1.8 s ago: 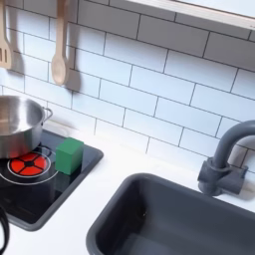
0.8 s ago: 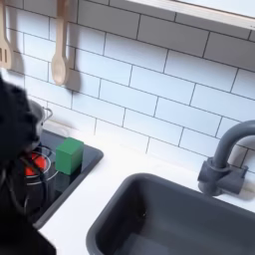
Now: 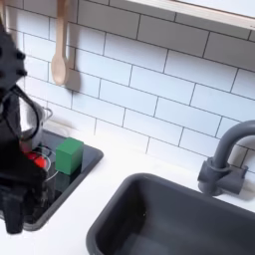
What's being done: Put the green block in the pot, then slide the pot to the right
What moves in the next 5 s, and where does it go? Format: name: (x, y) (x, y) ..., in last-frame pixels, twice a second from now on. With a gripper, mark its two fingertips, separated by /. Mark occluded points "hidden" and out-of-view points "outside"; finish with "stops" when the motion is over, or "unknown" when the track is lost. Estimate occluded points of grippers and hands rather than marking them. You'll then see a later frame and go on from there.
black robot gripper: (0, 214)/(14, 232) (0, 183)/(31, 199) (0, 159)/(40, 174) (0, 145)/(41, 159) (8, 141)/(49, 154) (18, 139)/(59, 151) (28, 135)/(69, 146) (38, 128)/(77, 139) (48, 137)/(85, 149) (55, 148)/(92, 160) (51, 141)/(88, 153)

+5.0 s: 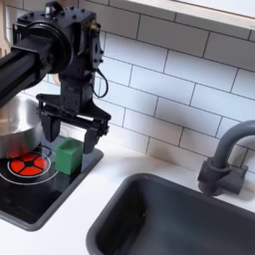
green block: (69, 156) (69, 156) (69, 156) (69, 156) (69, 156) (69, 157) (70, 162) (70, 157) (61, 137) (45, 128) hidden
black robot gripper: (51, 141)/(88, 153) (50, 145)/(86, 157) (48, 149)/(84, 161) (48, 157)/(83, 169) (48, 162)/(83, 175) (51, 168)/(78, 177) (53, 174)/(77, 182) (54, 169)/(78, 177) (44, 150)/(69, 159) (28, 140)/(51, 147) (15, 128)/(29, 135)

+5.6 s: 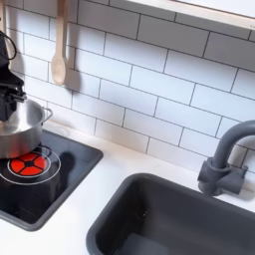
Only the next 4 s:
green block: hidden hidden hidden (10, 127) (9, 129) (7, 131) (10, 135) (20, 143) (32, 153)
silver metal pot: (10, 127) (10, 127) (10, 127) (10, 127) (11, 127) (12, 128) (15, 132) (22, 140) (31, 150)
black robot gripper: (0, 114)/(4, 121) (0, 111)/(4, 118) (0, 109)/(4, 115) (0, 104)/(9, 114) (0, 111)/(13, 122) (0, 122)/(17, 133) (0, 132)/(23, 143) (4, 139)/(35, 151) (17, 146)/(52, 158)

